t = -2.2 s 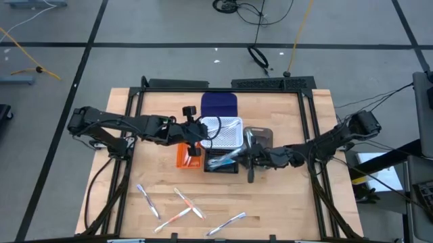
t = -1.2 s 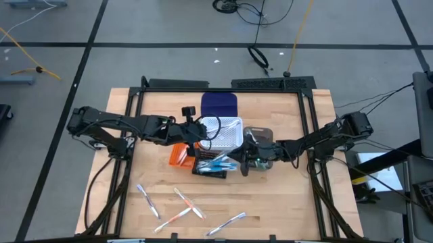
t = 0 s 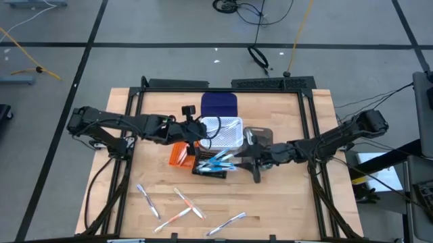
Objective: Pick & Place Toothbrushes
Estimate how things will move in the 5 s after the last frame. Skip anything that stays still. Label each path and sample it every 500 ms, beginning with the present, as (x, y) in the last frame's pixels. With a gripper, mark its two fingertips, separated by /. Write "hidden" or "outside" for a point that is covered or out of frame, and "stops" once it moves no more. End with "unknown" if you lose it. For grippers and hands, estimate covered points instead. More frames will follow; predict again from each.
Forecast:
purple and white toothbrush: (227, 224) (227, 224) (227, 224) (227, 223) (227, 222) (227, 218) (226, 204) (223, 186) (221, 177) stops
robot's left gripper: (206, 126)/(207, 127) (203, 129)/(203, 131) (203, 139)/(203, 140) (202, 150)/(202, 152) (201, 156)/(201, 158) (201, 155)/(201, 157) (201, 156)/(202, 158) (208, 170)/(208, 176) (211, 170)/(211, 181) (212, 174)/(212, 175) (210, 172)/(210, 172)
robot's right gripper: (234, 164)/(234, 156) (238, 181)/(237, 173) (243, 207)/(241, 199) (243, 224)/(240, 216) (241, 224)/(239, 216) (241, 219)/(241, 219) (243, 204)/(243, 204) (239, 185)/(239, 184) (236, 178)/(236, 177) stops

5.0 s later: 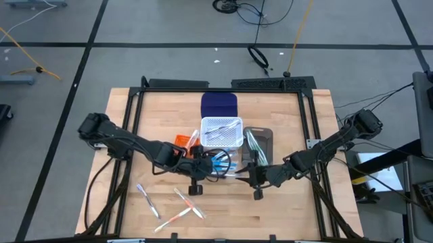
purple and white toothbrush: (219, 175) (224, 155) (228, 134) (229, 128) (226, 130) (224, 132) stops
robot's left gripper: (210, 172)/(210, 172) (208, 164)/(208, 164) (216, 134)/(217, 135) (221, 130)/(221, 130) (217, 126)/(219, 128) (217, 126)/(219, 128) (213, 149)/(213, 152) (181, 187)/(181, 190) (162, 201)/(162, 205) (149, 206)/(152, 208) (148, 206)/(151, 207)

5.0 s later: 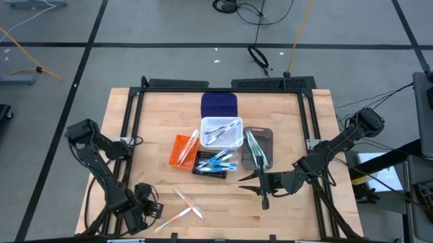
purple and white toothbrush: hidden hidden hidden (155, 200) (158, 197) (164, 196) (191, 193) (204, 173) (210, 168) (216, 163) (219, 161)
robot's left gripper: (148, 206)/(151, 207) (148, 203)/(151, 204) (147, 201)/(150, 202) (148, 200)/(157, 202) (154, 201)/(155, 201) (164, 198)/(164, 198) (190, 197)/(190, 197) (204, 177)/(204, 178) (211, 171)/(211, 171) (215, 167)/(215, 167) (218, 160)/(218, 160)
robot's right gripper: (239, 186)/(238, 181) (239, 186)/(238, 181) (239, 186)/(238, 181) (239, 186)/(238, 181) (239, 186)/(238, 181) (239, 186)/(238, 181) (229, 187)/(229, 182) (222, 179)/(222, 173) (220, 171)/(219, 162) (219, 165)/(218, 156) (218, 160)/(218, 153)

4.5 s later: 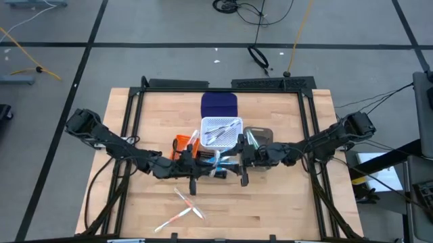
purple and white toothbrush: (216, 163) (219, 161) (221, 159) (220, 141) (217, 126) (214, 122) (213, 130) (215, 137) (218, 140) stops
robot's left gripper: (215, 167)/(215, 167) (218, 160)/(218, 160) (222, 161)/(222, 161) (212, 161)/(213, 164) (202, 178)/(202, 182) (200, 183)/(200, 187) (200, 183)/(200, 187) (200, 183)/(200, 187) (200, 183)/(199, 187) (199, 184)/(198, 188) (197, 188)/(196, 192)
robot's right gripper: (219, 165)/(218, 156) (218, 160)/(218, 153) (218, 155)/(218, 154) (219, 143)/(219, 142) (216, 121)/(216, 120) (212, 117)/(212, 117) (210, 122)/(211, 119) (209, 125)/(213, 117) (220, 126)/(224, 116) (225, 174)/(224, 163) (223, 205)/(221, 195)

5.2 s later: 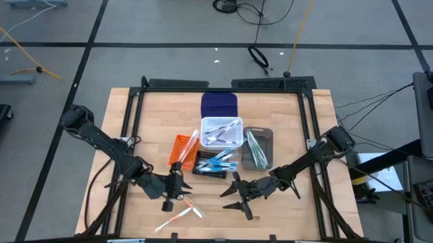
orange and white toothbrush: (189, 204) (189, 204) (189, 204) (189, 204) (191, 202) (203, 191) (207, 187) (210, 188) (214, 183) (220, 175) (219, 165)
robot's left gripper: (193, 189)/(192, 193) (181, 190)/(181, 193) (179, 192)/(178, 198) (180, 189)/(178, 197) (181, 194)/(180, 197) (192, 193)/(192, 193) (197, 190)/(197, 190) (199, 192)/(199, 192) (199, 191)/(199, 191) (200, 189)/(200, 195) (204, 178)/(205, 187)
robot's right gripper: (222, 206)/(220, 197) (222, 207)/(220, 197) (222, 207)/(220, 197) (222, 207)/(220, 197) (222, 207)/(220, 197) (222, 207)/(220, 197) (222, 206)/(220, 196) (217, 193)/(215, 183) (215, 183)/(215, 181) (219, 178)/(219, 176) (227, 160)/(227, 158)

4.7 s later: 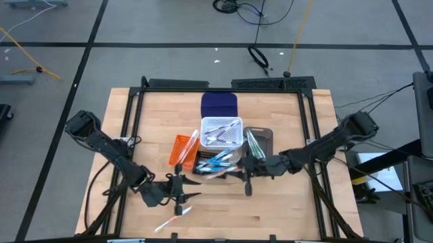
orange and white toothbrush: (223, 172) (216, 160) (211, 154) (210, 155) (210, 155) (210, 156) (209, 156) (206, 153) (193, 148) (186, 146) (186, 148)
robot's left gripper: (201, 185)/(201, 194) (206, 172)/(207, 180) (208, 162)/(210, 170) (207, 149)/(211, 156) (215, 149)/(217, 156) (218, 156)/(218, 156) (218, 156)/(218, 156) (214, 154)/(214, 154) (197, 147)/(197, 147) (187, 147)/(187, 147) (185, 147)/(185, 147)
robot's right gripper: (224, 172)/(224, 170) (224, 154)/(224, 152) (216, 150)/(216, 148) (216, 152)/(216, 150) (216, 152)/(216, 150) (216, 152)/(216, 150) (216, 154)/(216, 148) (220, 155)/(220, 148) (221, 154)/(221, 148) (223, 159)/(223, 153) (223, 170)/(223, 165)

